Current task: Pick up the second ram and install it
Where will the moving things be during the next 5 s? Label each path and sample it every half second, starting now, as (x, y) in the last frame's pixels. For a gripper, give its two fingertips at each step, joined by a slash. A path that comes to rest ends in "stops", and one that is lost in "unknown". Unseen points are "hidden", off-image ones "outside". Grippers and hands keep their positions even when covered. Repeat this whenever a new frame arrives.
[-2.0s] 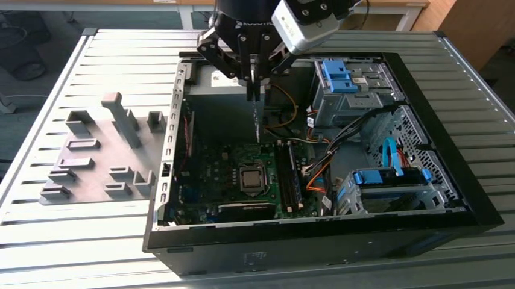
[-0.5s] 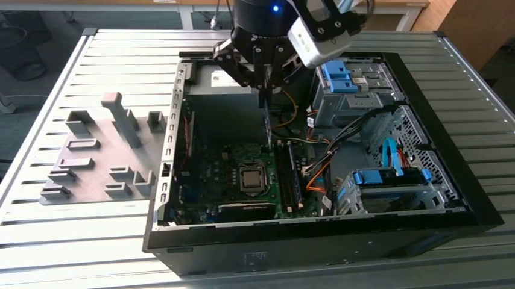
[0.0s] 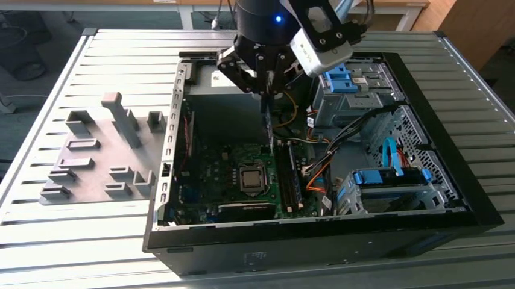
RAM stick: (270, 116) (272, 121) (273, 125) (274, 129) (273, 133) (273, 135) (273, 135) (274, 136) (276, 140) (278, 145) (280, 150)
gripper: (267, 112)/(265, 112) (270, 116)/(268, 116) (271, 120)/(269, 120) (271, 124)/(269, 124) (271, 127)/(268, 127) (270, 128)/(268, 128) (270, 128)/(268, 128) (271, 128)/(269, 128) (272, 131)/(270, 131) (274, 136)/(272, 136) (276, 139)/(274, 140)

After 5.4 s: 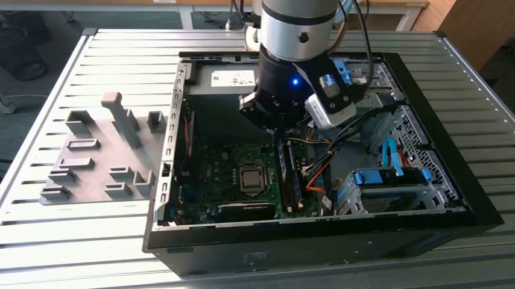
RAM stick: (282, 154) (283, 158) (284, 161) (284, 164) (284, 165) (284, 165) (284, 166) (284, 167) (283, 170) (283, 173) (283, 176)
gripper: (279, 142)/(276, 142) (280, 145)/(278, 146) (281, 149)/(279, 149) (281, 151)/(279, 152) (281, 152)/(278, 152) (281, 152)/(278, 152) (280, 152)/(278, 152) (280, 155)/(278, 155) (280, 158)/(278, 158) (280, 161)/(278, 161) (280, 164)/(278, 164)

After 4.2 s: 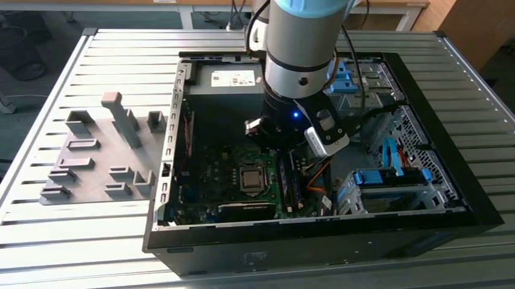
gripper: (280, 159)/(278, 159) (280, 163)/(278, 163) (281, 165)/(279, 165) (282, 165)/(280, 165) (283, 167)/(282, 167) stops

